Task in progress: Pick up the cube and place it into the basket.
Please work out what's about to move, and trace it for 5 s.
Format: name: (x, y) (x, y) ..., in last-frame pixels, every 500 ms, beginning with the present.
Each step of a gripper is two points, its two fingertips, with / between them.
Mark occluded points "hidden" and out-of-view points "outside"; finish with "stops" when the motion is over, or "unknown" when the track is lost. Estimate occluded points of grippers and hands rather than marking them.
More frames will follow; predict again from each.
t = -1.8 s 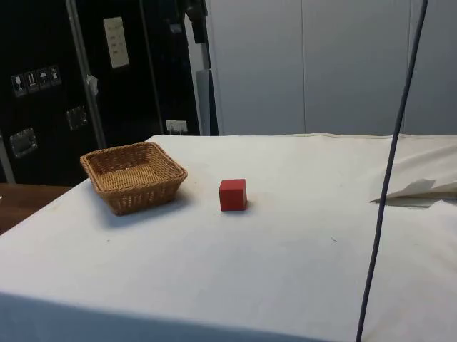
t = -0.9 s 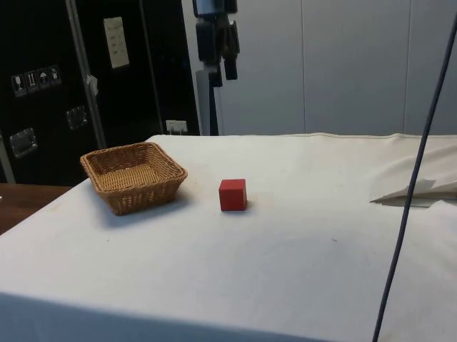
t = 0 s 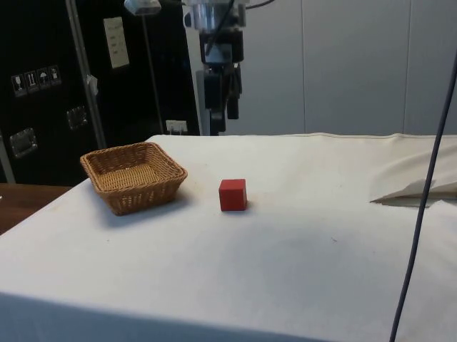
red cube: (233, 195) (233, 195) (233, 195) (233, 195) (233, 195) (233, 195) (225, 186) (218, 177) (208, 167) (189, 149) (166, 136)
robot gripper: (218, 130)/(233, 118) (221, 147)/(232, 133) (224, 172)/(233, 155) (226, 192)/(235, 173) (228, 204)/(236, 185) (226, 204)/(235, 186) (219, 195)/(228, 177) (213, 185)/(221, 169) (203, 174)/(211, 158) (183, 155)/(193, 142) (160, 143)/(172, 131)

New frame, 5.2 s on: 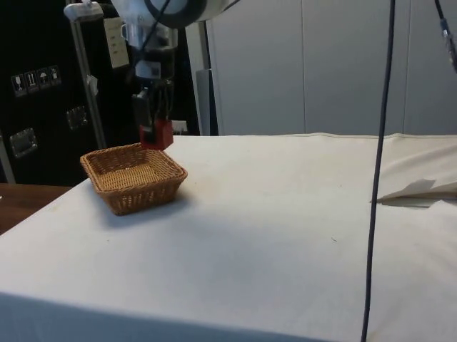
red cube: (156, 134) (134, 133) (126, 145) (126, 156) (125, 164) (119, 173) (117, 177) stops
robot gripper: (149, 141)/(162, 129) (126, 140)/(140, 129) (119, 150)/(133, 140) (119, 162)/(132, 149) (117, 168)/(132, 156) (114, 170)/(134, 158) (115, 164)/(137, 153) (121, 150)/(142, 141) (136, 140)/(154, 133) (152, 135)/(169, 128) (166, 135)/(181, 126)

